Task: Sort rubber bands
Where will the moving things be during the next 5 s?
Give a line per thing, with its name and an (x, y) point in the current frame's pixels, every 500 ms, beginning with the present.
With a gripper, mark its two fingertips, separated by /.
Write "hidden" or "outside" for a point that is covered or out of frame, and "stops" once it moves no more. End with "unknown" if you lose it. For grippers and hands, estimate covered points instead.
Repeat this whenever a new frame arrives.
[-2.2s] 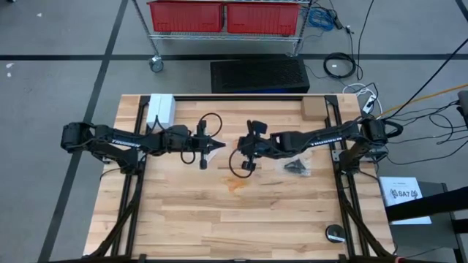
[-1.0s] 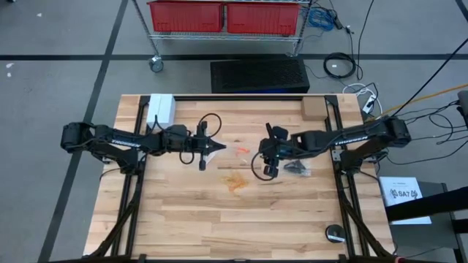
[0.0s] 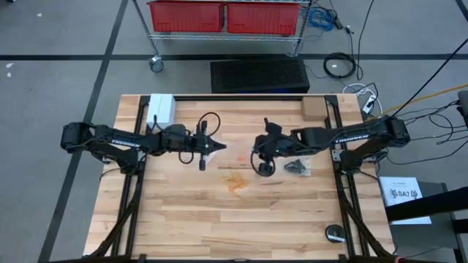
orange rubber band: (238, 185) (238, 185) (238, 185) (240, 171) (241, 154) (245, 143) (245, 141) (244, 140) (244, 140) (244, 136) (243, 134)
robot's right gripper: (252, 151)/(253, 149) (249, 178)/(250, 170) (241, 182)/(243, 176) (241, 177)/(241, 177) (247, 149)/(247, 149) (249, 139)/(249, 139) (248, 131)/(248, 131) stops

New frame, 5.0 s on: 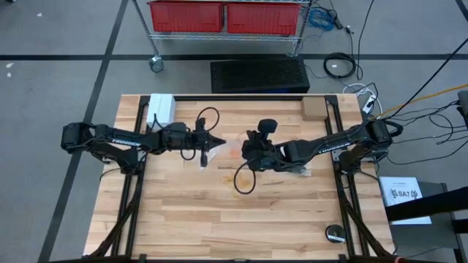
orange rubber band: (243, 134) (244, 136) (242, 140) (241, 142) (240, 144) (239, 145) (238, 146) stops
robot's right gripper: (248, 130)/(248, 130) (248, 129)/(248, 129) (247, 127)/(247, 127) (248, 126)/(248, 126) (248, 126)/(248, 126) (245, 141)/(245, 141) (241, 145)/(241, 145) (240, 152)/(241, 146) (239, 149)/(240, 142) (255, 148)/(256, 145) (265, 154)/(266, 152)

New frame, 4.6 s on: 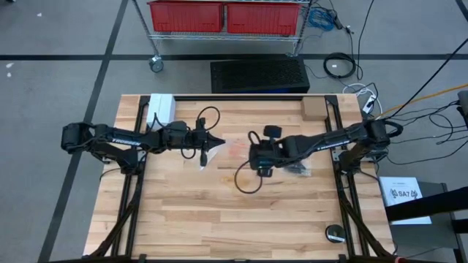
clear zip bag with orange rubber bands: (238, 148) (240, 149) (240, 149) (239, 149) (237, 152) (251, 142) (258, 137) (246, 142) (232, 148) (233, 149) (234, 151)
orange rubber band: (237, 147) (238, 150) (238, 151) (238, 150) (238, 157) (251, 145) (259, 138) hidden hidden hidden (242, 153)
robot's left gripper: (225, 142)/(225, 142) (225, 143)/(225, 143) (225, 143)/(225, 143) (225, 143)/(225, 143) (226, 142)/(226, 142) (222, 131)/(224, 135) (217, 124)/(220, 130) (205, 117)/(209, 123) (203, 118)/(207, 123) (203, 121)/(205, 124) (204, 122)/(205, 123)
robot's right gripper: (259, 149)/(259, 146) (263, 155)/(264, 153) (260, 150)/(263, 145) (254, 149)/(255, 149) (247, 152)/(247, 152) (258, 145)/(258, 145) (271, 128)/(271, 128) (252, 128)/(252, 128) (236, 136)/(240, 126) (255, 133)/(255, 133) (259, 147)/(259, 147)

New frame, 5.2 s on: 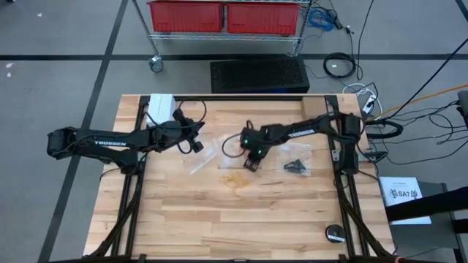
orange rubber band: (242, 153) (239, 157) (238, 156) (238, 156) (238, 156) (238, 156) (237, 156) (237, 158) (236, 161) (236, 163) (236, 165)
robot's right gripper: (252, 162)/(252, 162) (241, 154)/(241, 154) (241, 142)/(241, 142) (237, 137)/(237, 137) (237, 140)/(237, 140) (243, 139)/(243, 139) (239, 145)/(239, 145) (255, 146)/(255, 146) (256, 157)/(256, 157) (252, 160)/(253, 159) (245, 145)/(250, 142)

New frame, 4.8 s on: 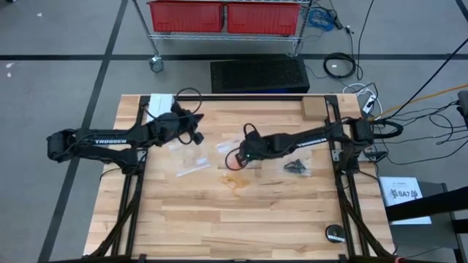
clear zip bag with orange rubber bands: (236, 154) (236, 155) (233, 157) (230, 161) (230, 161) (230, 161) (230, 161) (229, 154) (231, 140) stops
orange rubber band: (236, 164) (237, 165) (235, 168) (234, 172) (234, 172) (234, 172) (234, 172) (229, 163) (233, 146) stops
robot's left gripper: (203, 115)/(203, 115) (205, 120)/(207, 124) (206, 123)/(209, 127) (206, 123)/(209, 127) (210, 121)/(210, 121) (212, 123)/(212, 123) (212, 125)/(213, 126) (213, 125)/(213, 125) (211, 124)/(211, 124) (213, 128)/(213, 133) (214, 125)/(214, 131)
robot's right gripper: (247, 152)/(251, 150) (244, 137)/(252, 132) (237, 143)/(242, 140) (237, 144)/(238, 144) (243, 135)/(243, 135) (236, 147)/(237, 145) (232, 147)/(233, 139) (234, 142)/(234, 142) (241, 130)/(242, 130) stops

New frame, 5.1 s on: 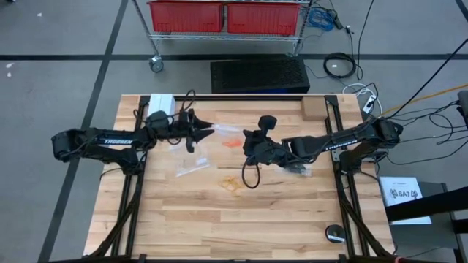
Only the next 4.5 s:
clear zip bag with orange rubber bands: (229, 137) (229, 137) (227, 138) (224, 139) (225, 138) (226, 139) (226, 143) stops
orange rubber band: (233, 143) (233, 144) (230, 146) (223, 147) (223, 144) (224, 143) (224, 147) stops
robot's left gripper: (214, 125)/(214, 131) (215, 127)/(215, 131) (215, 130)/(215, 130) (215, 130)/(215, 130) (216, 132)/(216, 132) (216, 135)/(216, 135) stops
robot's right gripper: (244, 130)/(244, 130) (244, 131)/(244, 131) (241, 133)/(241, 133) (240, 135)/(243, 129) (233, 141)/(236, 133) (226, 135)/(228, 127) (216, 139)/(217, 132) (218, 139)/(218, 138) (231, 140)/(231, 139) (244, 143)/(244, 142)

